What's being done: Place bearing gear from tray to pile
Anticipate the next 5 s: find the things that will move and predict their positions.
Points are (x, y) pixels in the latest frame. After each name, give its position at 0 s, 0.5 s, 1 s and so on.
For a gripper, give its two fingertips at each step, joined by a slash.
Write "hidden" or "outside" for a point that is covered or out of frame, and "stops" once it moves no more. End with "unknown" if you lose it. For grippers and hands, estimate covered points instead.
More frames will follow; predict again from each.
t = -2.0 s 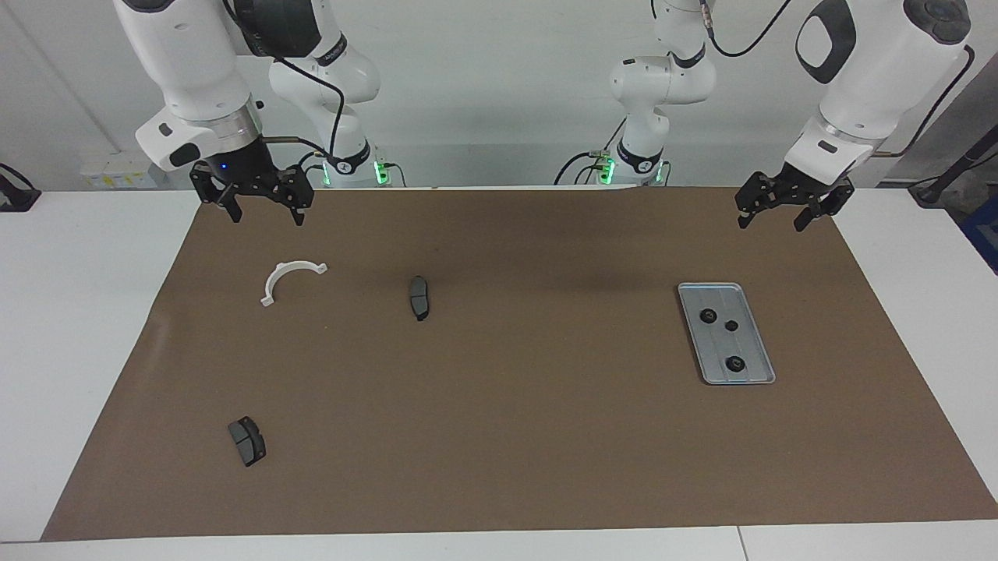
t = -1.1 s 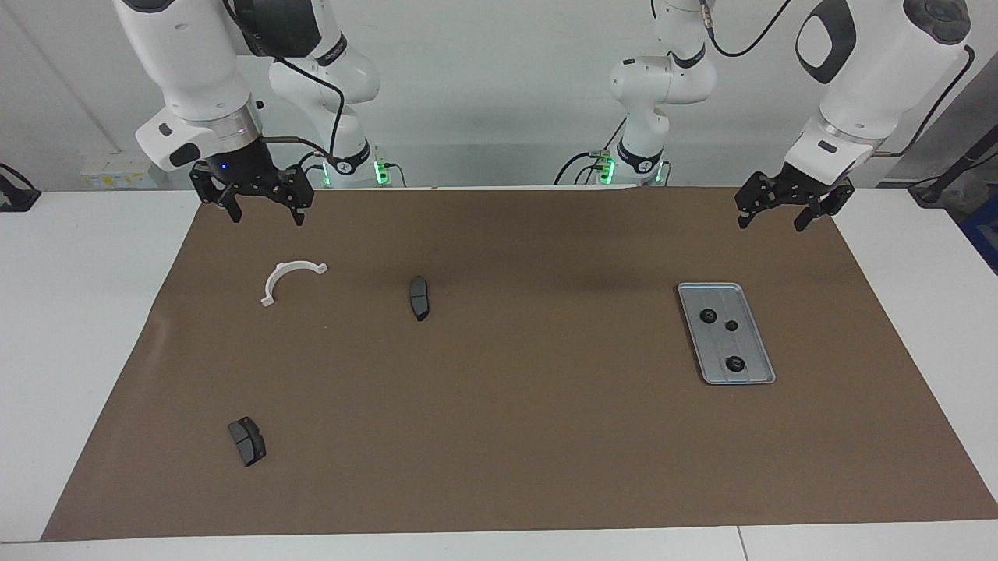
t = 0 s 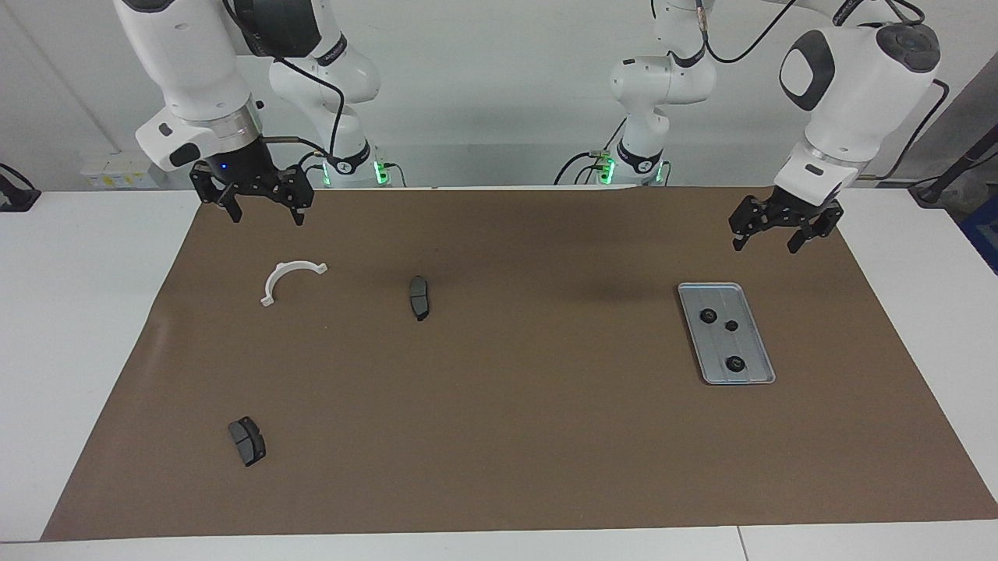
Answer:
black bearing gear: (708, 315) (708, 315) (708, 315) (708, 315) (708, 315) (708, 315) (712, 319) (709, 327) (627, 327) (545, 310) (546, 313)
robot's left gripper: (740, 248)/(791, 249) (727, 301)/(774, 302) (709, 313)/(751, 312) (701, 311)/(732, 309) (698, 313)/(722, 309) (698, 313)/(717, 310) (701, 314)/(714, 312) (708, 325)/(721, 323) (602, 323)/(615, 319) (529, 304)/(552, 301) (608, 336)/(647, 328)

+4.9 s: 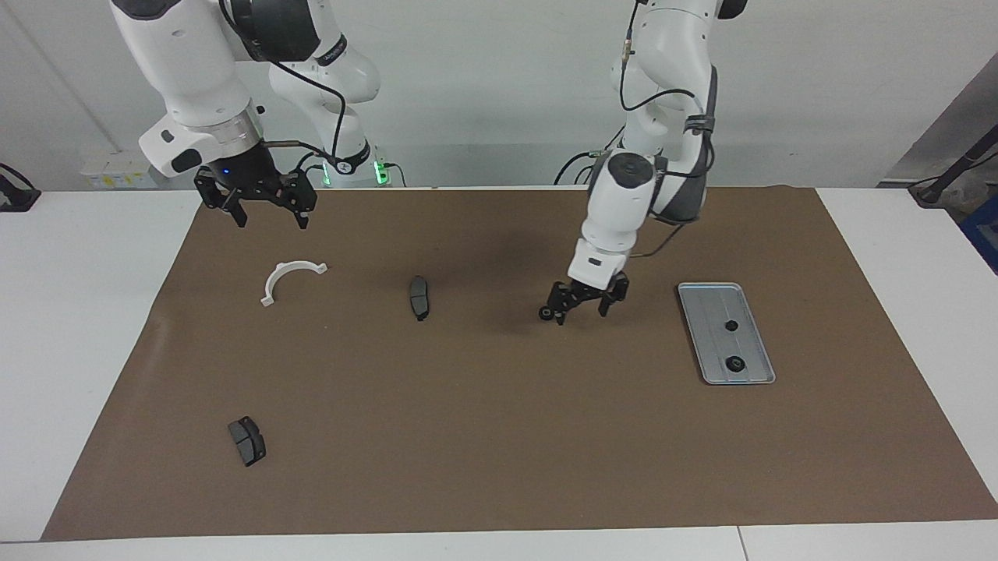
black bearing gear: (546, 313) (546, 313) (546, 313) (546, 313) (546, 313) (546, 313) (546, 313) (550, 315) (535, 325) (440, 357) (352, 349)
black bearing gear: (734, 363) (734, 363) (734, 363) (734, 363) (735, 363) (734, 368) (710, 373) (661, 368) (614, 357) (570, 335) (554, 327)
robot's left gripper: (558, 322)/(597, 314) (706, 341)/(748, 336) (717, 352)/(755, 349) (718, 364)/(747, 362) (727, 365)/(742, 364) (735, 367)/(751, 366) (699, 373)/(713, 370) (654, 368)/(668, 365) (605, 357)/(619, 354) (560, 334)/(575, 333) (569, 336)/(609, 329)
robot's right gripper: (245, 222)/(302, 224) (321, 244)/(375, 245) (434, 280)/(482, 283) (489, 290)/(533, 294) (523, 311)/(564, 315) (529, 315)/(570, 317) (538, 316)/(567, 318) (542, 320)/(561, 321) (531, 332)/(545, 333) (428, 363)/(444, 364) (344, 356)/(360, 356)

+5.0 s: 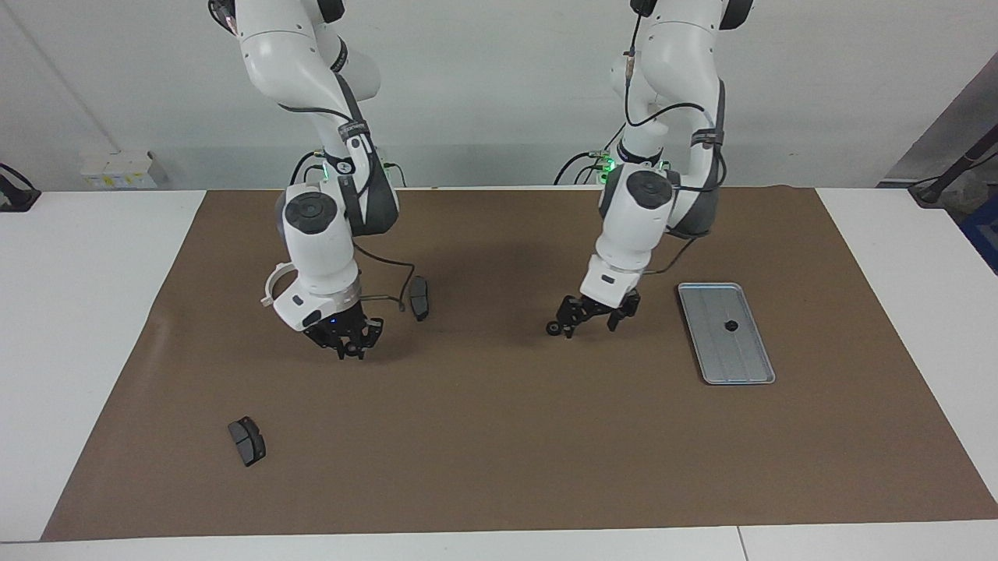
black bearing gear: (351, 349) (291, 349) (284, 347) stops
black bearing gear: (554, 327) (554, 327) (554, 327) (554, 327) (554, 327) (554, 327) (554, 327) (554, 327) (555, 330) (552, 334) (523, 354)
small black bearing gear: (731, 326) hidden (731, 326) (731, 326) (731, 326) (733, 331) (722, 337) (702, 342) (671, 343) (650, 340) (637, 339)
robot's left gripper: (570, 336)/(610, 329) (706, 343)/(744, 335) (712, 336)/(743, 330) (717, 334)/(741, 329) (720, 331)/(744, 326) (723, 330)/(740, 327) (732, 333)/(738, 332) (723, 339)/(729, 338) (652, 338)/(658, 337) (643, 337)/(648, 336) (637, 336)/(643, 335)
robot's right gripper: (343, 356)/(360, 356) (282, 354)/(298, 353) (264, 350)/(293, 349) (315, 345)/(356, 344) (434, 328)/(478, 329) (507, 333)/(549, 334) (529, 329)/(566, 329) (540, 326)/(570, 325) (547, 329)/(563, 328) (547, 333)/(562, 332) (521, 354)/(536, 354)

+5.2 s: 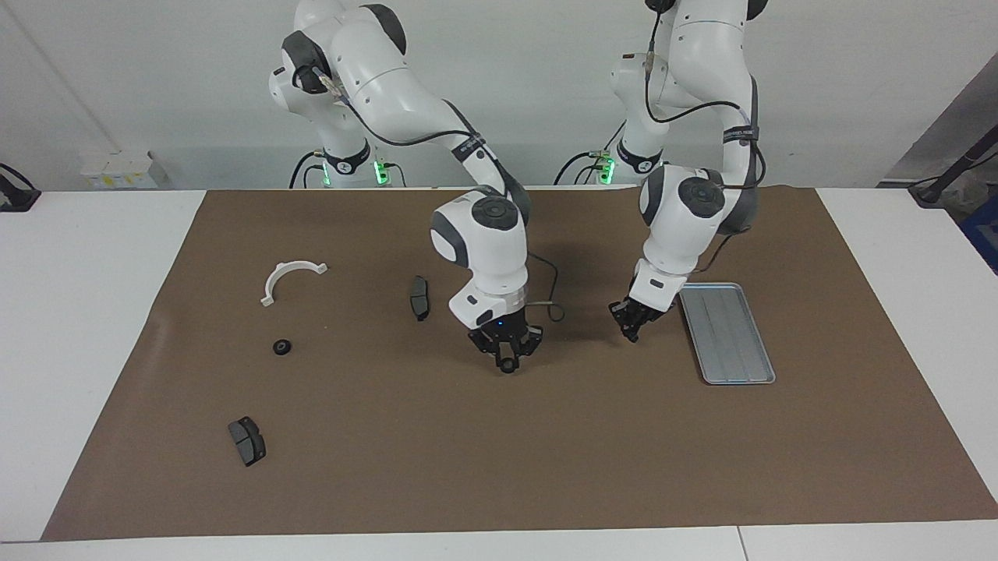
black bearing gear: (508, 365) (406, 347) (370, 315) (352, 309) stops
small black bearing gear: (633, 338) (563, 323) (537, 328) stops
robot's left gripper: (625, 334)/(631, 333) (555, 320)/(560, 319) (524, 325)/(530, 324) (520, 327)/(537, 326) (538, 331)/(556, 328) (667, 324)/(688, 319) (741, 268)/(788, 264) (748, 222)/(799, 220) (734, 230)/(786, 228) (723, 235)/(773, 234) (729, 242)/(780, 241)
robot's right gripper: (498, 364)/(514, 365) (396, 346)/(412, 348) (356, 310)/(371, 311) (339, 304)/(354, 304) (338, 306)/(378, 306) (415, 315)/(459, 314) (486, 327)/(529, 328) (518, 338)/(559, 338) (529, 334)/(560, 333) (533, 332)/(557, 331) (533, 333)/(550, 333)

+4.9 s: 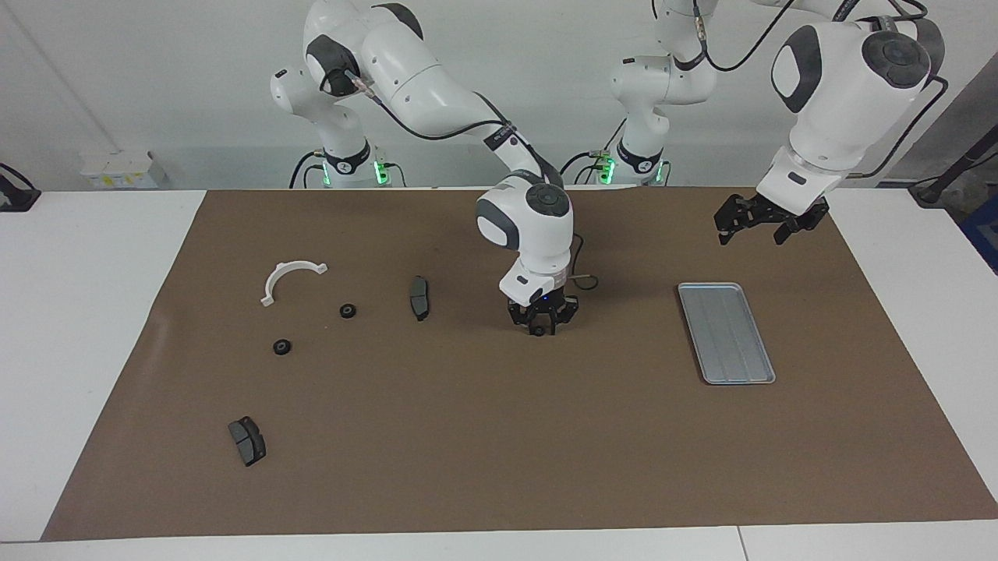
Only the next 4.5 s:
small black bearing gear: (538, 330) (534, 338) (439, 385) (346, 408) (330, 415) stops
robot's right gripper: (531, 333)/(552, 333) (527, 341)/(538, 341) (434, 386)/(445, 387) (340, 408)/(352, 409) (316, 411)/(332, 412) (283, 391)/(331, 396) (260, 313)/(314, 320) (244, 248)/(302, 251) (251, 224)/(307, 227) (254, 223)/(310, 227)

